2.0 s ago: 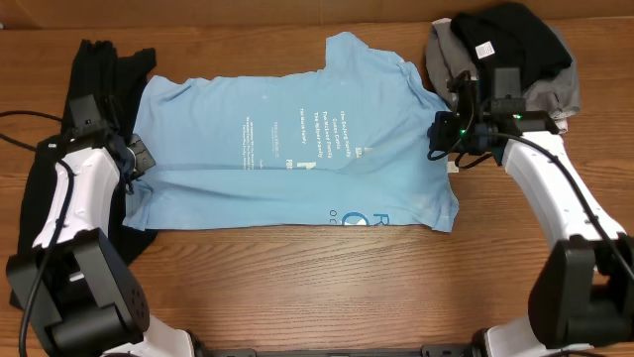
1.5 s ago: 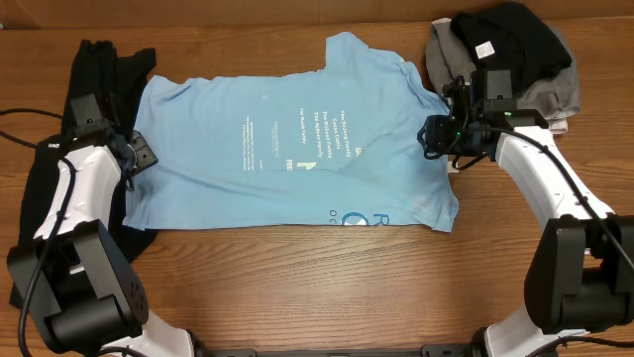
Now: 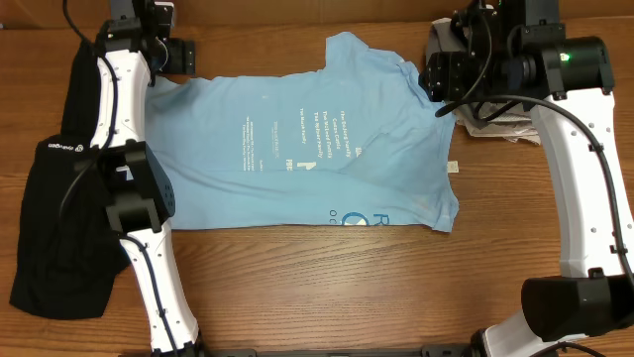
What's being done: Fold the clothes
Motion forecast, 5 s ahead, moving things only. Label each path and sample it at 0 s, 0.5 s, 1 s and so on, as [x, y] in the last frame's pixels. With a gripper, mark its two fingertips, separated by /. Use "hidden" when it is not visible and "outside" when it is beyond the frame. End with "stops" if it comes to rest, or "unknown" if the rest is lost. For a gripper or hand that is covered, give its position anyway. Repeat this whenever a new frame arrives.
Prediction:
robot's left gripper: [154, 57]/[192, 58] [154, 62]/[186, 62] [151, 62]/[180, 61] [146, 66]/[175, 64] [152, 76]/[177, 75] [166, 86]/[167, 86] [129, 63]/[130, 63] [145, 48]/[145, 48] [165, 50]/[166, 50] stops
robot's right gripper: [420, 82]/[456, 82] [416, 83]/[451, 82] [415, 84]/[450, 83] [415, 87]/[450, 86] [415, 87]/[450, 86] [417, 77]/[446, 76] [396, 57]/[423, 54] [368, 42]/[406, 37] [359, 48]/[399, 44] [388, 52]/[421, 51] [378, 59]/[405, 59]

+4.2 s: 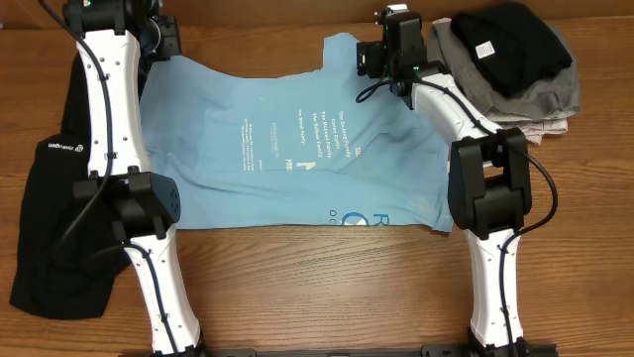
light blue T-shirt: [296, 144] [296, 144] [296, 144] [297, 143] [294, 145] [291, 151] [288, 159] [289, 174] [294, 186] stops
robot's left gripper: [165, 50]/[166, 50] [165, 50]/[165, 50] [163, 50]/[164, 50] [163, 49]/[163, 49] [155, 54]/[155, 54] [131, 82]/[131, 82] [130, 89]/[131, 89] [144, 113]/[145, 113] [164, 166]/[164, 166] [150, 182]/[179, 181] [117, 174]/[144, 168]
robot's right gripper: [365, 51]/[404, 47] [386, 48]/[417, 48] [375, 62]/[400, 61] [385, 65]/[387, 65] [408, 52]/[408, 52] [416, 79]/[416, 79] [425, 92]/[426, 92] [439, 129]/[439, 129] [430, 171]/[431, 171] [421, 179]/[447, 184] [415, 174]/[445, 180]

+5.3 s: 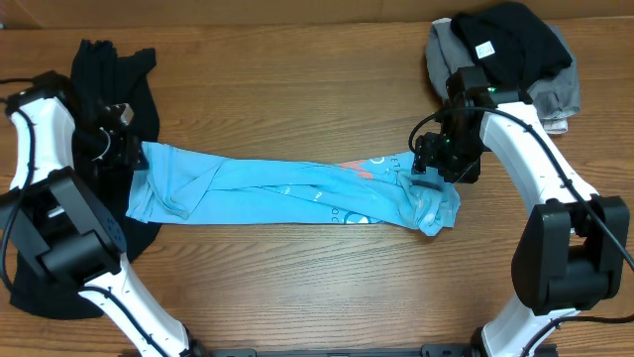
light blue T-shirt: [295, 189] [295, 189] [295, 189] [295, 189] [295, 189] [295, 189] [296, 189] [310, 190] [327, 190] [341, 190] [347, 189]
robot's left gripper: [127, 169]/[149, 166] [139, 184]/[161, 181] [134, 184]/[157, 180] [129, 179]/[151, 175] [127, 173]/[149, 169] [145, 173]/[152, 172] [155, 173]/[155, 173] [215, 161]/[215, 161] [278, 168]/[279, 168] [306, 160]/[309, 161] [279, 143]/[320, 153]
robot's right gripper: [414, 172]/[445, 178] [414, 172]/[445, 179] [413, 172]/[445, 178] [413, 172]/[445, 178] [412, 172]/[445, 178] [412, 172]/[445, 178] [413, 171]/[444, 178] [413, 170]/[443, 177] [426, 163]/[456, 173] stops

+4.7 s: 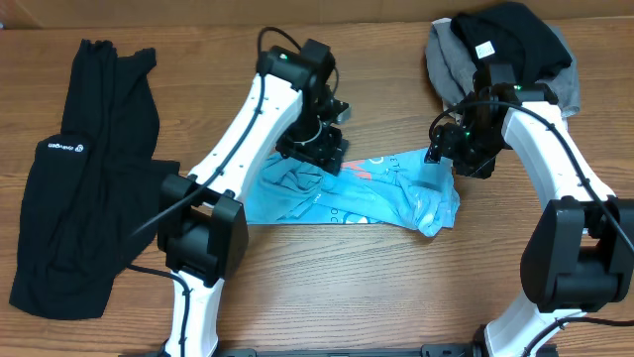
light blue T-shirt: [347, 189] [347, 189] [347, 189] [347, 189] [347, 188] [347, 189] [347, 189] [346, 190] [345, 191] [344, 192] [374, 193]
robot's left gripper: [304, 159]/[338, 172] [248, 147]/[282, 149] [252, 179]/[271, 179] [270, 179]/[270, 179] [305, 170]/[305, 170] [341, 184]/[341, 184] [320, 164]/[362, 182] [257, 69]/[308, 78] [252, 72]/[303, 81] [220, 69]/[271, 76] [175, 69]/[228, 68]
robot's right gripper: [426, 160]/[456, 170] [426, 160]/[456, 170] [426, 159]/[456, 169] [426, 158]/[456, 168] [426, 158]/[456, 168] [426, 158]/[457, 168] [431, 161]/[459, 174] [422, 188]/[455, 202] [435, 193]/[444, 198] [436, 205]/[436, 205] [464, 182]/[464, 182]

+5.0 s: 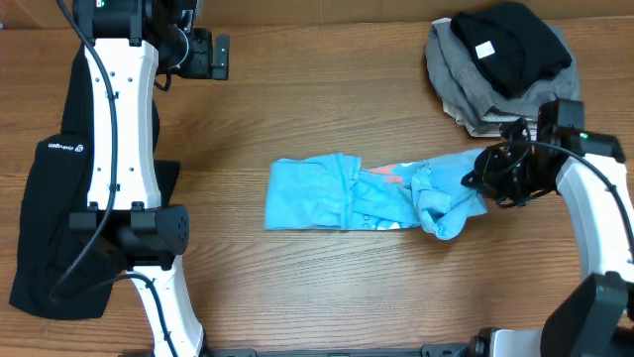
light blue T-shirt: [374, 193] [343, 190] [324, 198] [320, 198] [317, 197] [317, 197] [318, 196] [324, 185] [329, 177] [329, 177] [334, 168]
robot's left gripper: [175, 69]/[228, 68] [175, 65]/[228, 64] [175, 64]/[228, 64] [175, 64]/[228, 64] [175, 62]/[228, 61] [175, 62]/[228, 61] [175, 62]/[228, 61] [175, 59]/[228, 59] [178, 48]/[231, 48] [170, 45]/[223, 44] [169, 45]/[222, 43]
robot's right gripper: [464, 182]/[464, 182] [384, 158]/[384, 158] [292, 181]/[293, 181] [285, 192]/[304, 188] [326, 241]/[347, 238] [329, 256]/[353, 254] [334, 243]/[359, 242] [367, 184]/[386, 188] [388, 149]/[411, 155] [327, 179]/[353, 177] [342, 220]/[368, 218]

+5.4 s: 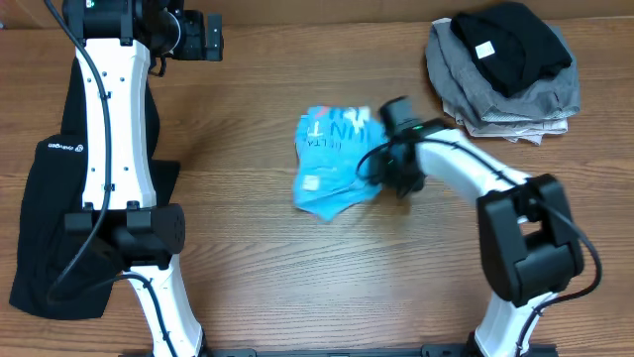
light blue T-shirt: [340, 159] [349, 151] [349, 151] [347, 151] [335, 141] [385, 80] [476, 16] [515, 31] [520, 54] stops
robot's left gripper: [169, 45]/[222, 43] [169, 45]/[222, 43] [168, 45]/[221, 43] [168, 46]/[221, 44] [168, 46]/[221, 45] [167, 44]/[220, 42] [166, 37]/[219, 36] [165, 33]/[219, 32] stops
robot's right gripper: [376, 177]/[400, 180] [398, 154]/[422, 166] [346, 155]/[379, 187] [347, 167]/[373, 202] [339, 165]/[341, 166] [399, 60]/[401, 62] outside [506, 37]/[511, 47] [550, 72]/[569, 112] [553, 57]/[584, 93] [536, 130]/[574, 164]

